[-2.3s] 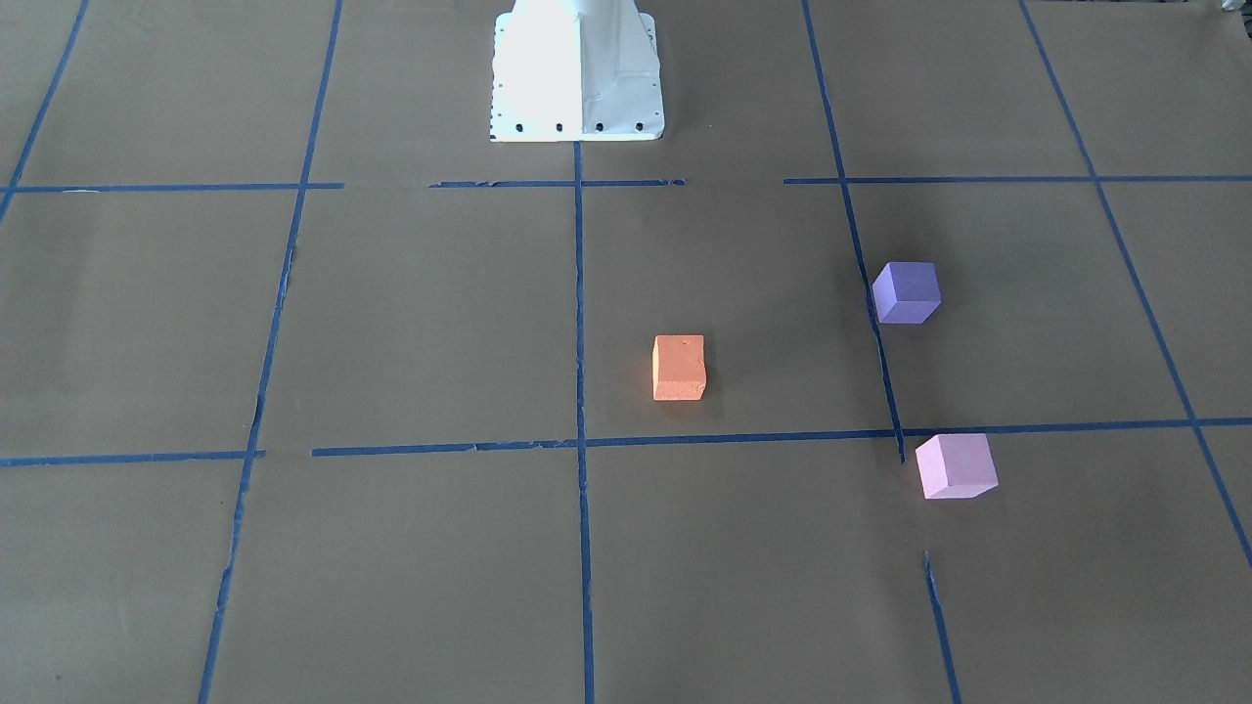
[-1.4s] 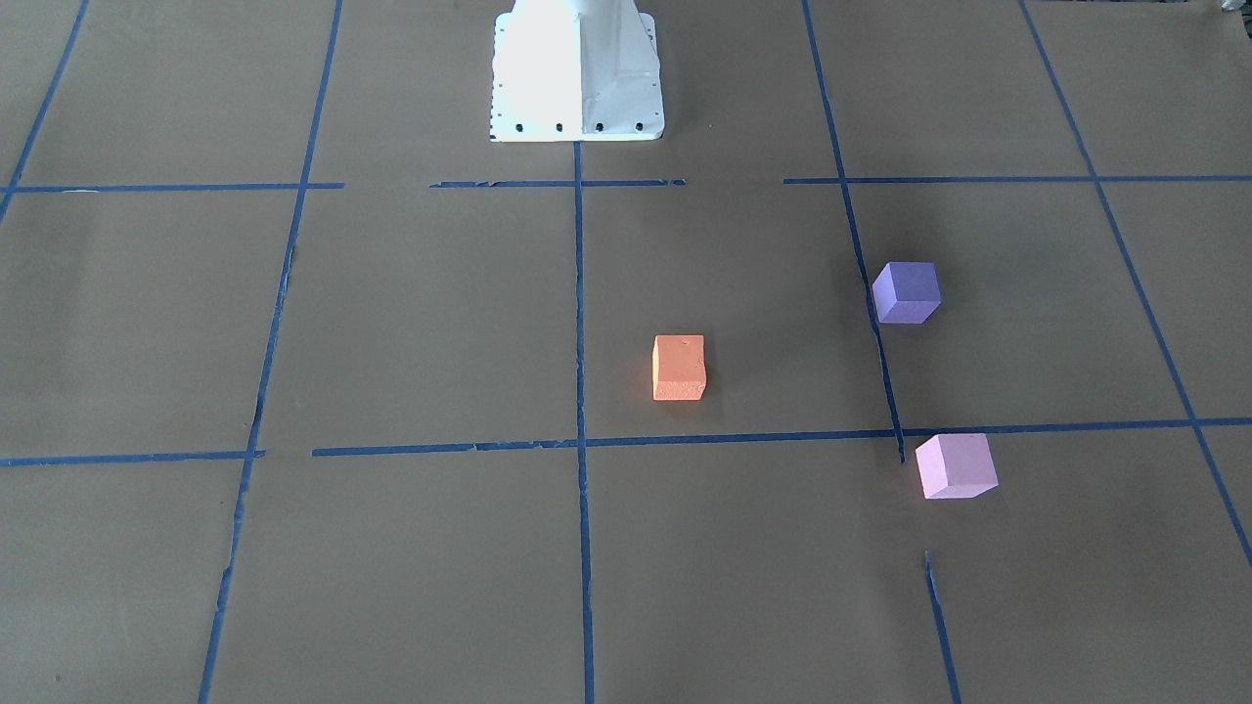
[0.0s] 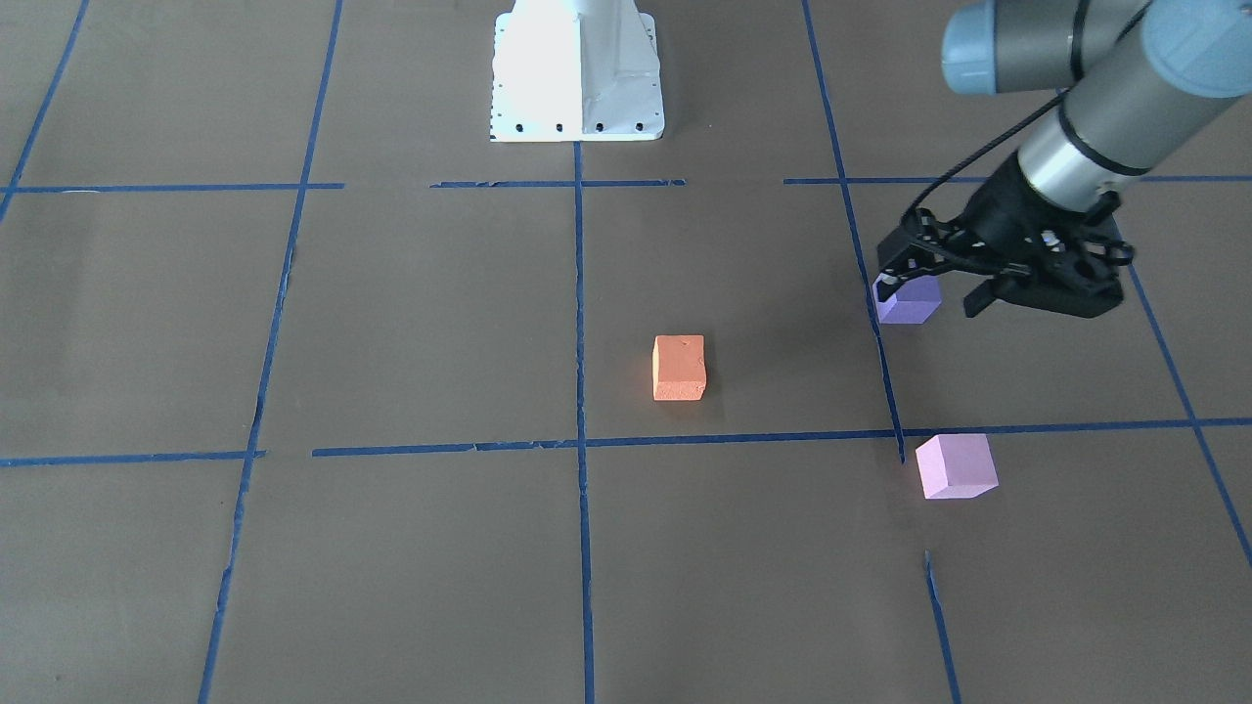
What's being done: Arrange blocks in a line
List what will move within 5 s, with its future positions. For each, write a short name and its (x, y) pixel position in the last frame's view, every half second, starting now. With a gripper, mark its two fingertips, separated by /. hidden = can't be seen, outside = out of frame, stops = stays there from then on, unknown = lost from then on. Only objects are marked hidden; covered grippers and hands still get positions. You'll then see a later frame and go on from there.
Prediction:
orange block: (679, 368) (679, 368) (679, 368) (679, 368) (679, 368) (679, 368) (686, 361) (695, 353) (763, 311) (833, 300) (875, 329)
black robot gripper: (970, 311)/(1009, 270) (853, 317)/(863, 278) (777, 340)/(777, 302) (726, 374)/(726, 335) (703, 387)/(703, 347) (690, 390)/(690, 350) (695, 379)/(695, 341) (703, 366)/(703, 330) (775, 317)/(771, 283) (848, 303)/(842, 269) (892, 334)/(886, 299)

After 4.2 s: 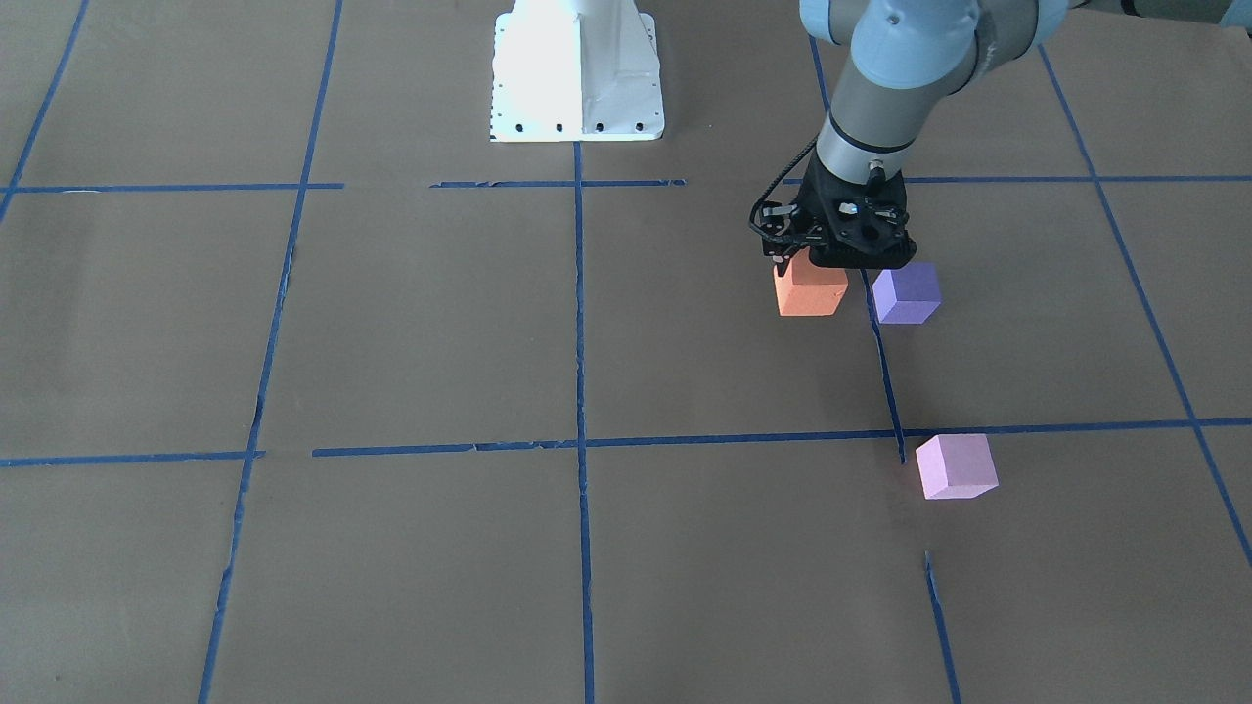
orange block: (810, 284) (852, 313) (894, 343) (911, 355) (922, 364) (933, 372) stops
black robot gripper: (824, 286)/(818, 252) (868, 317)/(862, 283) (911, 348)/(906, 313) (930, 364)/(924, 328) (943, 376)/(937, 340) (956, 389)/(950, 352) (966, 393)/(959, 352) (1065, 386)/(1062, 347) outside outside outside

